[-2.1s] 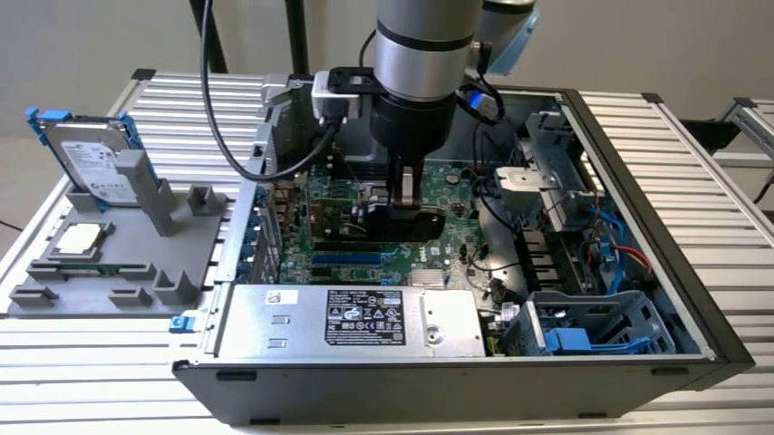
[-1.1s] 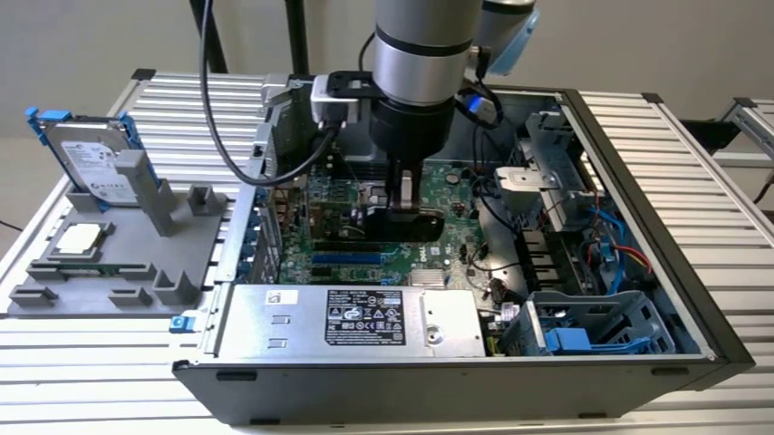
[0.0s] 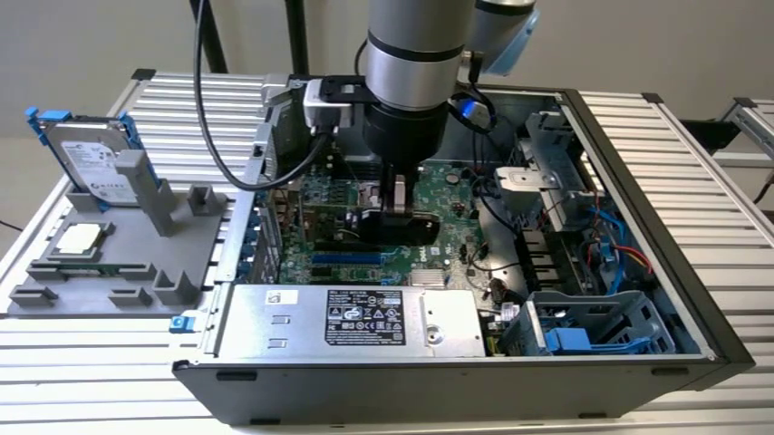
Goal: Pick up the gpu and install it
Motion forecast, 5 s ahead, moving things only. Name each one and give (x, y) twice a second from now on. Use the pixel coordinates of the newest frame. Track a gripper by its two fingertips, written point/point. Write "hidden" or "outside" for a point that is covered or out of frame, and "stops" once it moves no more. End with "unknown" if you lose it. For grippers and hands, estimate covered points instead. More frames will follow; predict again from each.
graphics card: (371, 226) (370, 226) (368, 226) (366, 227) (363, 229) (359, 230) (356, 231) (353, 231) (350, 232) stops
gripper: (390, 218)/(390, 230) (388, 219)/(388, 231) (388, 219)/(388, 231) (385, 220)/(386, 231) (382, 221)/(382, 233) (377, 222)/(377, 234) (374, 223)/(374, 235) (372, 224)/(372, 236) (370, 225)/(369, 237) stops

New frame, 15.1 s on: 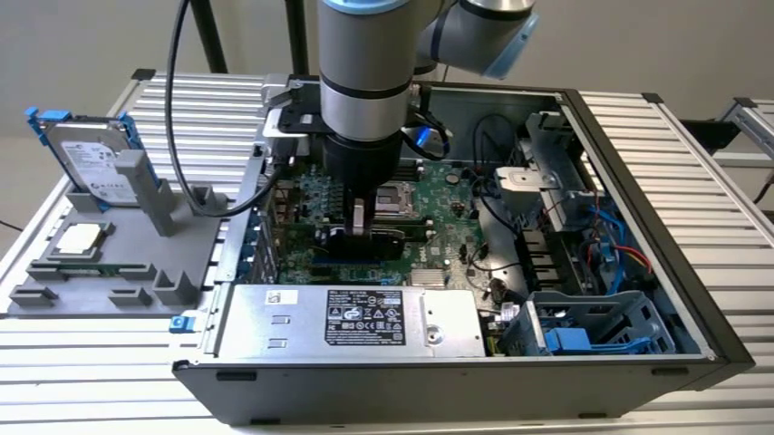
gripper: (358, 235)/(357, 247) (358, 236)/(357, 247) (358, 236)/(357, 248) (357, 236)/(357, 248) (357, 238)/(357, 249) (357, 240)/(356, 252) (357, 240)/(357, 252) (357, 240)/(357, 252) (357, 240)/(357, 253) (358, 214)/(356, 269) (358, 214)/(356, 269)

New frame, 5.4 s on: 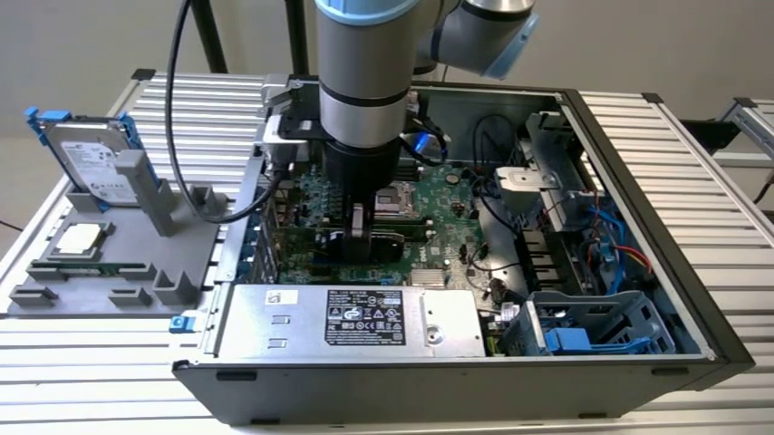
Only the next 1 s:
gripper: (358, 212)/(356, 267) (359, 201)/(356, 257) (359, 190)/(357, 246)

